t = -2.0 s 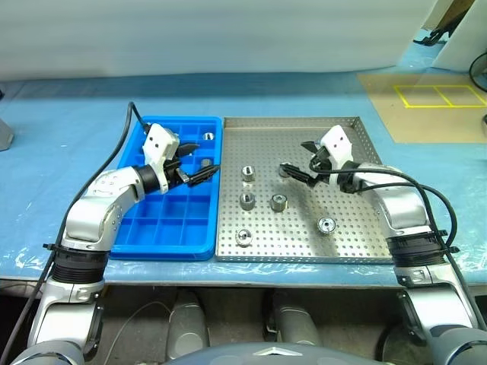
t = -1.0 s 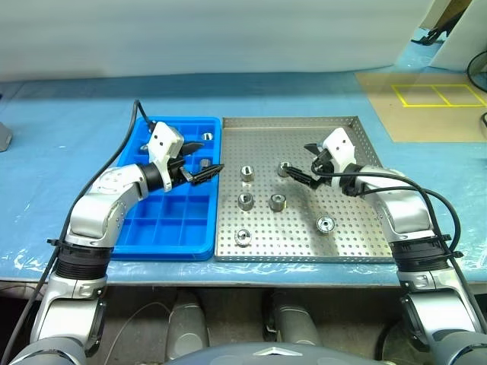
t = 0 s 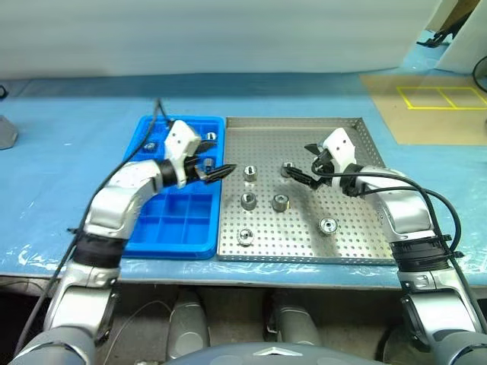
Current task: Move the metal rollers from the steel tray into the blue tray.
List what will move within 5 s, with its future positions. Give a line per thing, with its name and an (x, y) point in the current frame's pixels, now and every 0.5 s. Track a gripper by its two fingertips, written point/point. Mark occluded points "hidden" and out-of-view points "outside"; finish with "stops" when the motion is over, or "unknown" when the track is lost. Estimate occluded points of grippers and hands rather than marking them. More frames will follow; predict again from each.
metal roller: (250, 173) (247, 173) (247, 173) (245, 173) (243, 173) (240, 179) (202, 176) (164, 173) (132, 170) (148, 171) (154, 168)
metal roller: (249, 201) (247, 201) (246, 201) (245, 201) (243, 201) (240, 202) (248, 202) (255, 202) (264, 202) stops
metal roller: (245, 237) (243, 238) (243, 237) (242, 237) (240, 237) (238, 238) (244, 238) (250, 239) (258, 237) stops
metal roller: (288, 170) (284, 170) (284, 169) (282, 169) (279, 168) (276, 168) hidden hidden hidden hidden hidden
metal roller: (281, 202) (278, 202) (277, 202) (275, 202) (273, 202) (271, 201) (278, 203) (286, 205) (294, 208) stops
metal roller: (328, 227) (325, 225) (325, 224) (323, 224) (321, 222) (318, 221) hidden hidden hidden hidden hidden
left gripper: (218, 143)/(237, 166) (235, 141)/(240, 168) (243, 157)/(240, 183) (245, 165)/(244, 186) (243, 167)/(247, 190) (243, 171)/(245, 187) (204, 168)/(211, 182) (165, 166)/(177, 178) (132, 163)/(148, 173) (145, 164)/(162, 173) (151, 161)/(167, 170)
right gripper: (304, 147)/(284, 168) (320, 154)/(297, 173) (325, 168)/(299, 185) (328, 169)/(301, 185) (330, 173)/(302, 189) (329, 169)/(301, 185) (280, 161)/(260, 184) (231, 154)/(219, 184) (189, 150)/(185, 184) (196, 154)/(192, 188) (203, 157)/(199, 189)

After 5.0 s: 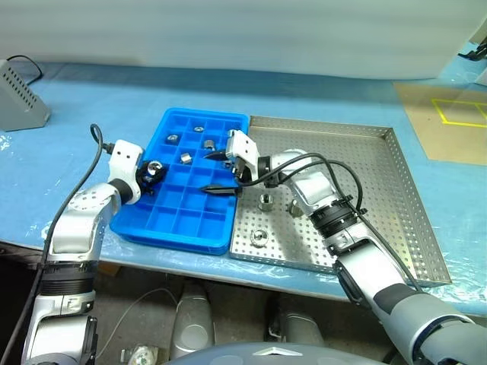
metal roller: (154, 168) hidden hidden hidden hidden (124, 192) (135, 186) (146, 180) (157, 173) stops
metal roller: (266, 202) (264, 202) (252, 201) (243, 201) (238, 202) (233, 202) (202, 202) (172, 201) (142, 200) (135, 217) (129, 212)
metal roller: (259, 238) (257, 237) (247, 237) (241, 237) (238, 237) (234, 236) (242, 236) (249, 236) (257, 236) stops
metal roller: hidden hidden (291, 170) (282, 168) (277, 168) (272, 167) hidden hidden hidden hidden hidden
metal roller: (297, 208) (296, 207) (283, 203) (276, 202) (271, 201) (266, 200) (275, 202) (284, 204) (294, 207) stops
metal roller: hidden hidden (331, 227) (322, 223) (317, 221) (313, 219) hidden hidden hidden hidden hidden
left gripper: (151, 161)/(167, 170) (183, 148)/(200, 163) (242, 173)/(245, 197) (244, 181)/(248, 203) (242, 190)/(245, 209) (239, 197)/(242, 214) (209, 194)/(215, 209) (180, 190)/(189, 204) (151, 186)/(161, 198) (139, 204)/(153, 212) (132, 199)/(147, 208)
right gripper: (203, 157)/(199, 189) (220, 152)/(213, 182) (293, 159)/(275, 182) (302, 162)/(282, 185) (307, 166)/(285, 187) (310, 170)/(287, 189) (270, 168)/(255, 193) (231, 166)/(223, 196) (197, 167)/(196, 202) (200, 170)/(201, 204) (202, 172)/(203, 205)

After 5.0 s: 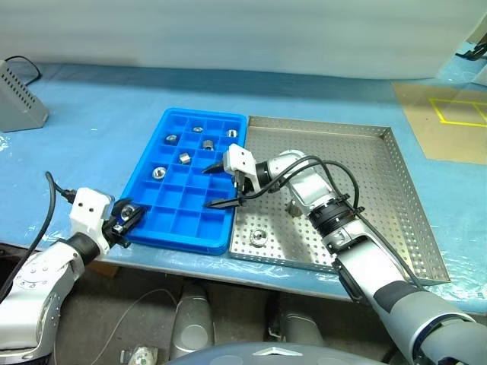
metal roller: (159, 173) hidden hidden hidden (126, 190) (125, 191) (125, 192) (125, 192) hidden hidden hidden
metal roller: (129, 212) (136, 217) (131, 226) hidden hidden hidden hidden hidden hidden (132, 221) (127, 224)
metal roller: (259, 237) (258, 237) (253, 236) (238, 236) (236, 235) (235, 234) (234, 229) (239, 216) (250, 172) (203, 170) (169, 178)
metal roller: hidden hidden (298, 173) (277, 167) (274, 167) (273, 167) (272, 167) (272, 167) (272, 167) hidden hidden
metal roller: (296, 208) (296, 207) (290, 205) (271, 201) (268, 200) (268, 200) (268, 200) (268, 200) (267, 200) (284, 203) (288, 204)
metal roller: hidden hidden (337, 231) (319, 220) (316, 219) (315, 218) (314, 218) (314, 218) (314, 218) (331, 227) (334, 229)
left gripper: (132, 199)/(147, 208) (166, 172)/(180, 186) (227, 163)/(235, 185) (241, 210)/(233, 233) (246, 222)/(234, 244) (248, 223)/(237, 244) (247, 222)/(233, 240) (249, 211)/(239, 228) (257, 162)/(256, 180) (208, 160)/(214, 175) (169, 171)/(181, 179)
right gripper: (202, 172)/(203, 205) (230, 168)/(227, 199) (274, 163)/(263, 192) (308, 185)/(289, 208) (311, 190)/(289, 212) (312, 193)/(289, 214) (313, 197)/(290, 218) (305, 187)/(284, 210) (277, 154)/(261, 184) (236, 153)/(229, 186) (223, 155)/(219, 188)

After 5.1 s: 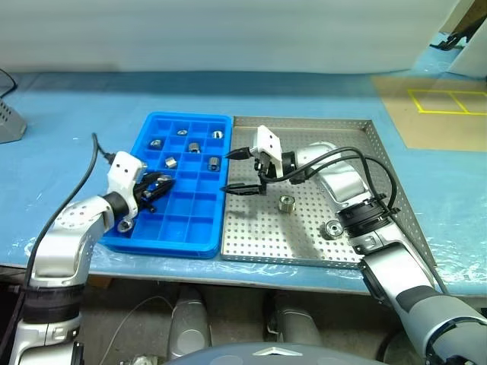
metal roller: (126, 225) hidden (132, 221) hidden hidden (132, 221) hidden hidden hidden (114, 232) (121, 227)
metal roller: (164, 181) (159, 188) (141, 195) (150, 194) (161, 198) (167, 197) (151, 204) (151, 203) (152, 203) (148, 205) (155, 201)
metal roller: hidden hidden hidden hidden hidden hidden (282, 167) (283, 167) (287, 167) (269, 156) (228, 160)
metal roller: (287, 204) (291, 205) (291, 205) (291, 205) (290, 205) (291, 205) (275, 201) (276, 200) (277, 200) (275, 200) (282, 202)
metal roller: (333, 229) (339, 232) (338, 231) (337, 231) (336, 231) (339, 231) (323, 221) (323, 221) (324, 221) (322, 221) hidden
left gripper: (162, 174)/(175, 182) (157, 180)/(171, 188) (139, 187)/(152, 193) (145, 185)/(161, 193) (152, 186)/(169, 196) (192, 141)/(207, 155) (236, 162)/(247, 178) (231, 165)/(242, 181) (230, 168)/(241, 183) (206, 160)/(215, 176) (173, 156)/(188, 171)
right gripper: (224, 156)/(220, 189) (224, 158)/(220, 191) (228, 163)/(224, 196) (230, 164)/(226, 196) (232, 166)/(227, 197) (256, 153)/(249, 182) (288, 143)/(272, 167) (292, 157)/(277, 175) (292, 160)/(279, 173) (272, 148)/(262, 162) (229, 152)/(223, 169)

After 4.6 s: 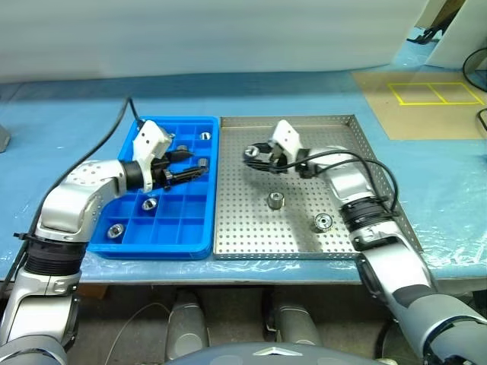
metal roller: (116, 231) (122, 226) (125, 224) (126, 224) (125, 225) (122, 229) (119, 232) (119, 232) (117, 233) (123, 229) (126, 226)
metal roller: (150, 204) (157, 201) (159, 200) (160, 200) (159, 201) (155, 204) (151, 207) (151, 207) (150, 206) (157, 203) (160, 201)
metal roller: (251, 154) (223, 162) (201, 178) (198, 192) (199, 199) (198, 204) (197, 210) (197, 209) (197, 209) (202, 207) (205, 206)
metal roller: (276, 201) (283, 203) (285, 204) hidden hidden hidden (277, 202) (276, 201) (247, 176) (207, 167) (191, 171)
left gripper: (193, 154)/(206, 169) (169, 157)/(183, 172) (154, 160)/(171, 175) (155, 166)/(172, 178) (170, 171)/(185, 184) (194, 175)/(207, 190) (218, 179)/(229, 195) (218, 179)/(228, 195) (189, 163)/(201, 177) (145, 155)/(161, 168) (135, 160)/(152, 172)
right gripper: (253, 145)/(244, 161) (224, 154)/(217, 171) (200, 169)/(196, 188) (197, 184)/(194, 203) (215, 187)/(211, 207) (242, 187)/(237, 209) (270, 188)/(263, 211) (268, 190)/(263, 209) (240, 167)/(236, 185) (201, 157)/(197, 176) (186, 162)/(182, 181)

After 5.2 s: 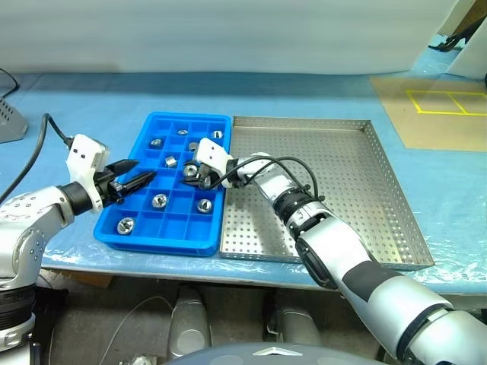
metal roller: (145, 179) hidden (151, 176) hidden hidden hidden hidden (144, 179) (154, 175) (154, 175) hidden
metal roller: (126, 227) (126, 227) (129, 225) hidden hidden hidden (113, 236) (122, 230) (133, 222) (132, 223) (125, 228)
metal roller: (159, 202) (159, 202) (163, 200) hidden (148, 209) (148, 209) (148, 208) (156, 204) hidden (165, 199) (158, 203)
metal roller: (204, 206) (204, 206) (208, 206) (198, 209) (195, 210) (195, 210) (194, 210) (201, 208) hidden hidden hidden
metal roller: (190, 171) (185, 180) (191, 180) hidden hidden hidden (176, 183) (184, 181) hidden hidden hidden
metal roller: hidden hidden (337, 230) (325, 223) (323, 221) (322, 219) (260, 178) (186, 181) (161, 211) (173, 220) (172, 227)
left gripper: (139, 161)/(156, 173) (145, 157)/(162, 169) (161, 157)/(177, 168) (217, 179)/(228, 194) (228, 183)/(237, 198) (222, 180)/(231, 194) (195, 168)/(205, 184) (142, 169)/(157, 182) (130, 177)/(148, 189) (147, 171)/(164, 183) (189, 165)/(201, 179)
right gripper: (185, 163)/(180, 181) (187, 156)/(178, 182) (226, 148)/(219, 176) (289, 180)/(284, 209) (315, 200)/(308, 227) (318, 210)/(312, 228) (256, 170)/(250, 188) (184, 172)/(180, 194) (158, 200)/(155, 222) (178, 196)/(178, 222) (255, 173)/(247, 195)

